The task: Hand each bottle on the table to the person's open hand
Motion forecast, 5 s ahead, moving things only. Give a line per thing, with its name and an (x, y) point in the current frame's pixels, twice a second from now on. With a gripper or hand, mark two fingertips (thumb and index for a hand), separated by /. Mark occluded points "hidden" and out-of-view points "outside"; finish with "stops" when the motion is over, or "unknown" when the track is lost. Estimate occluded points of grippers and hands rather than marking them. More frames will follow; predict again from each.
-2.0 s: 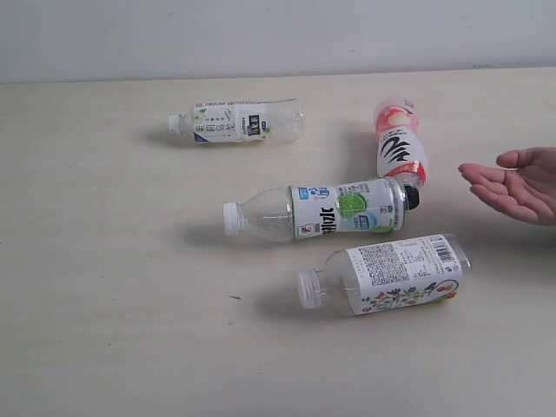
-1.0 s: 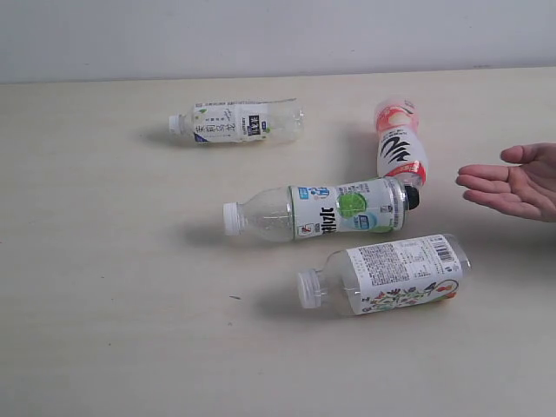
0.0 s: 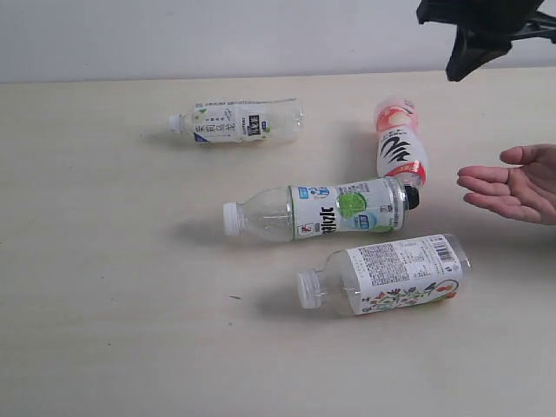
pink and white bottle with black cap: (400, 149) (400, 149) (400, 149) (402, 150) (403, 150) (407, 110) (411, 70) (448, 93) (490, 138) (533, 184) (543, 191)
person's hand: (501, 157)/(459, 172) (500, 159)/(458, 174) (500, 160)/(457, 175) (499, 160)/(456, 177) (498, 161)/(455, 178) (498, 161)/(455, 179) (498, 161)/(455, 179) (498, 163)/(463, 179) (498, 165)/(472, 180) (499, 168)/(481, 180) (503, 169)/(486, 179)
robot's right gripper: (447, 79)/(447, 79) (394, 123)/(415, 120) (375, 136)/(432, 134) (377, 154)/(429, 153) (382, 152)/(422, 153) (384, 135)/(424, 135) (386, 68)/(428, 66) (432, 49)/(483, 41) (523, 181)/outside (514, 196)/outside (518, 199)/outside

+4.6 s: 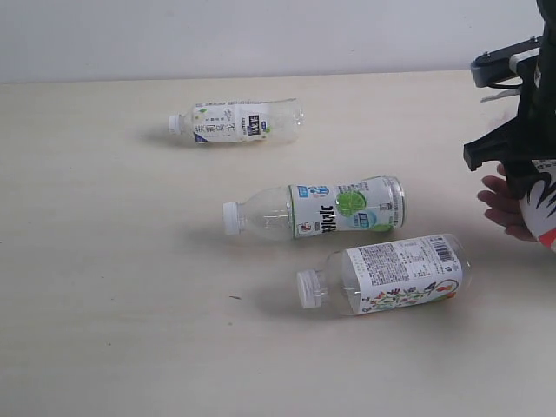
person's hand: (499, 169)/(483, 180) (504, 169)/(487, 179) (508, 169)/(491, 178) (508, 165)/(493, 174) outside outside outside outside outside (457, 123)/(426, 130) (460, 122)/(428, 127)
robot's right gripper: (513, 196)/outside (518, 200)/outside (507, 205)/outside (507, 166)/outside (431, 111)/(512, 97) (401, 142)/(440, 86) (386, 159)/(393, 85) (379, 175)/(372, 96) (357, 223)/(351, 150) (332, 211)/(331, 142) (333, 234)/(329, 170)

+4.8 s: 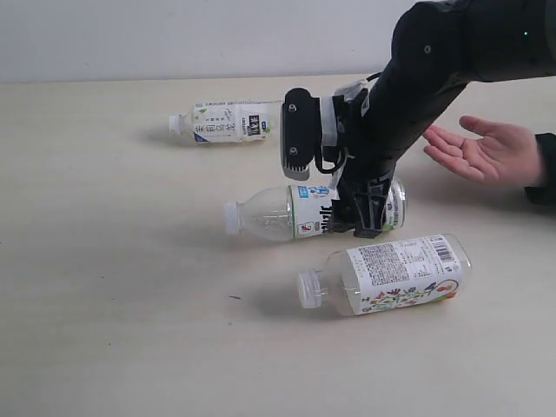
clear bottle with lime label: (319, 209) (319, 209) (319, 209) (319, 204) (323, 168) (372, 57) (495, 58) (500, 122) (501, 152) (504, 162) (503, 159)
person's hand: (460, 121)/(427, 126) (459, 123)/(428, 128) (458, 125)/(428, 129) (456, 127)/(425, 132) (454, 130)/(416, 139) (451, 139)/(413, 148) (454, 133)/(420, 139) (457, 138)/(424, 143) (461, 140)/(434, 145) (463, 140)/(441, 147) (457, 139)/(437, 149)
robot's right gripper: (334, 231)/(331, 165) (333, 242)/(328, 180) (333, 249)/(326, 189) (331, 240)/(327, 197) (323, 203)/(329, 159) (340, 80)/(378, 39) (488, 65)/(546, 41) (469, 142)/(519, 128) (478, 173)/(527, 165) (469, 172)/(518, 167) (463, 166)/(516, 161)

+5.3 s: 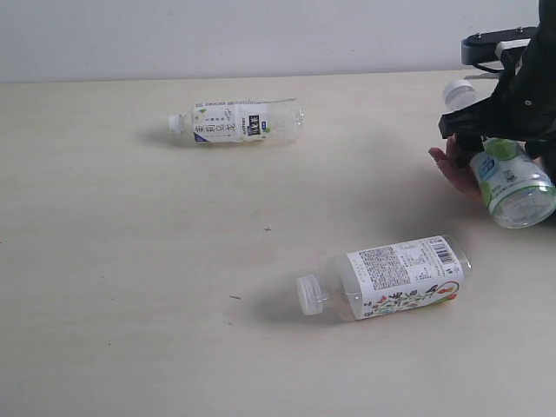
clear bottle with lime label: (502, 160) (522, 146) (539, 135) hidden hidden hidden hidden hidden hidden hidden hidden
person's hand: (452, 139)/(430, 151) (476, 140)/(494, 148) (493, 141)/(537, 146) (482, 139)/(496, 149) (471, 136)/(455, 151) (465, 133)/(428, 151) (465, 131)/(427, 149) (462, 130)/(426, 148) (457, 131)/(421, 149) (455, 133)/(419, 150) (452, 138)/(415, 153)
robot's right gripper: (460, 165)/(526, 157) (463, 137)/(537, 129) (356, 178)/(381, 129) (358, 168)/(358, 166) (373, 197)/(373, 197) (415, 294)/(402, 212) (414, 302)/(391, 226) (387, 317)/(365, 244) (358, 314)/(340, 240) (366, 330)/(346, 254) (362, 330)/(344, 258)

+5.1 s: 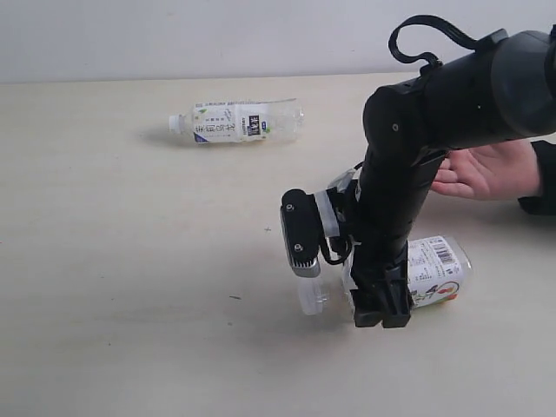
square bottle with floral label: (389, 279) (422, 221) (454, 162) (499, 143) (498, 142) (489, 165) (484, 163) (485, 162) (486, 161) (485, 159) (525, 158)
person's hand: (452, 139)/(414, 154) (447, 143)/(407, 162) (443, 148)/(400, 169) (444, 147)/(404, 164) (444, 156)/(410, 169) (448, 157)/(414, 168) (451, 155)/(421, 164) (450, 155)/(421, 163) (448, 155)/(421, 162) (451, 154)/(424, 162) (468, 143)/(513, 153)
robot's right gripper: (362, 327)/(346, 263) (349, 303)/(356, 257) (392, 160)/(438, 127) (451, 127)/(508, 114) (446, 133)/(500, 125) (446, 153)/(499, 145) (443, 147)/(495, 138) (449, 146)/(501, 136) (439, 145)/(508, 132) (430, 138)/(512, 122) (406, 102)/(489, 79)

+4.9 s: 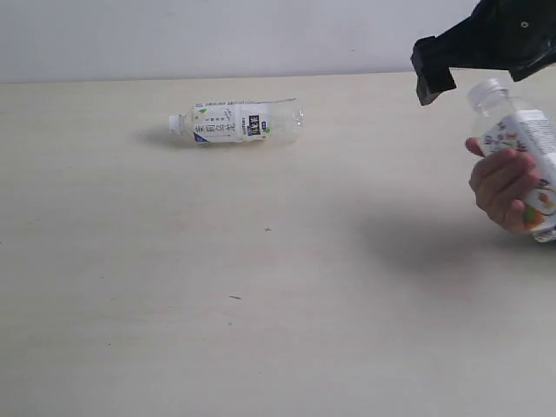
person's hand: (468, 143)/(513, 153) outside outside outside (449, 144)/(405, 158) (447, 142)/(403, 156) (445, 144)/(402, 158) stops
robot's right gripper: (423, 102)/(511, 78) (314, 98)/(370, 42) (300, 111)/(327, 38) (347, 92)/(347, 92) (460, 108)/(460, 108) outside outside stops

